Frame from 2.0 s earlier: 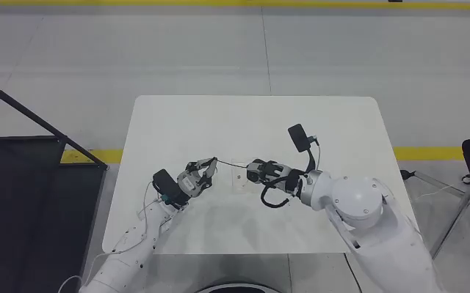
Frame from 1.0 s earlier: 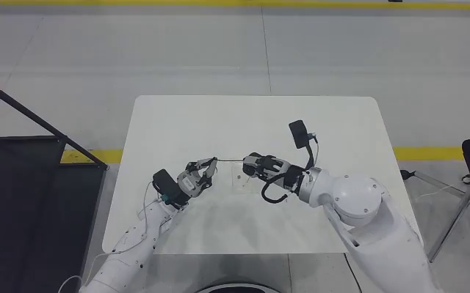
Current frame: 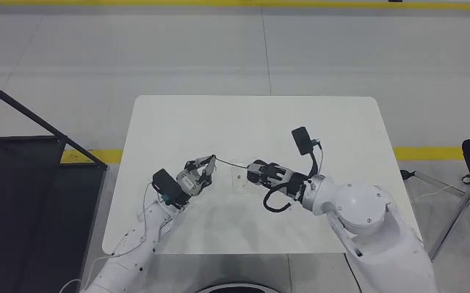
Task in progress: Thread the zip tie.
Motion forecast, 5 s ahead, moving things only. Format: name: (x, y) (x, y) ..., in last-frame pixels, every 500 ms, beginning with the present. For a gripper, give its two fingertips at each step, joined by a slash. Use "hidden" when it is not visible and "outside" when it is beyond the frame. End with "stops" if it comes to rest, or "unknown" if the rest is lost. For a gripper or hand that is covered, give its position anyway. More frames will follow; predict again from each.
black zip tie: (233, 165) (233, 163) (233, 162) (232, 160) (232, 156) (232, 154) (231, 153) (230, 153) (229, 152) stops
robot's right gripper: (249, 166)/(249, 167) (248, 164)/(248, 164) (248, 163)/(248, 163) (246, 159)/(246, 159) (246, 155)/(246, 155) (246, 152)/(246, 153) (244, 151)/(244, 152) (244, 151)/(244, 151) (241, 151)/(241, 151) (240, 151)/(240, 151) (237, 156)/(237, 156)

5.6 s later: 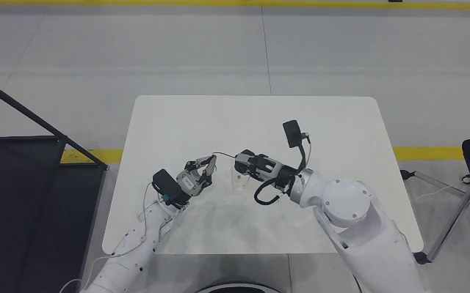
black zip tie: (224, 154) (230, 158) (232, 160) (229, 161) (228, 160) (228, 159) (228, 158) stops
robot's right gripper: (237, 156)/(237, 156) (248, 161)/(248, 161) (249, 163)/(249, 163) (245, 164)/(245, 164) (244, 162)/(244, 162) (242, 161)/(242, 161) (242, 158)/(242, 158) (242, 157)/(242, 157) (241, 155)/(241, 156) stops

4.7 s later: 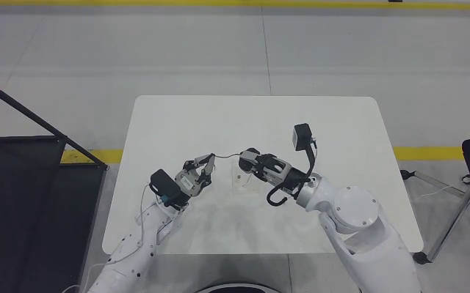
black zip tie: (229, 156) (232, 157) (232, 157) (231, 158) (232, 156) (232, 153) (228, 153) (223, 157) (223, 160) (223, 162) (220, 163)
black zip tie: (214, 162) (218, 165) (219, 166) (220, 166) (222, 167) (222, 167) (219, 165) (216, 163) stops
robot's left gripper: (213, 153)/(213, 153) (216, 156)/(216, 156) (219, 158)/(219, 158) (218, 156)/(219, 156) (220, 157)/(221, 157) (222, 158)/(222, 158) (219, 156)/(220, 156) (213, 153)/(214, 153) (213, 154)/(213, 154) (214, 157)/(214, 157) (210, 154)/(211, 154)
robot's right gripper: (241, 153)/(241, 153) (242, 152)/(242, 152) (243, 152)/(243, 153) (242, 155)/(242, 155) (241, 154)/(242, 154) (242, 153)/(242, 153) (241, 154)/(241, 154) (234, 163)/(234, 163) (237, 164)/(237, 164) (236, 162)/(236, 162) (233, 153)/(244, 168)

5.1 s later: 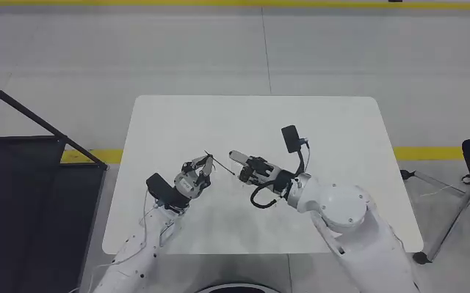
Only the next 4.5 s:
robot's right gripper: (232, 152)/(245, 171) (226, 157)/(237, 168) (225, 161)/(230, 166) (226, 164)/(228, 165) (227, 162)/(231, 167) (226, 166)/(228, 168) (227, 166)/(227, 167) (226, 165)/(226, 165) (229, 164)/(229, 164) (224, 160)/(232, 168)

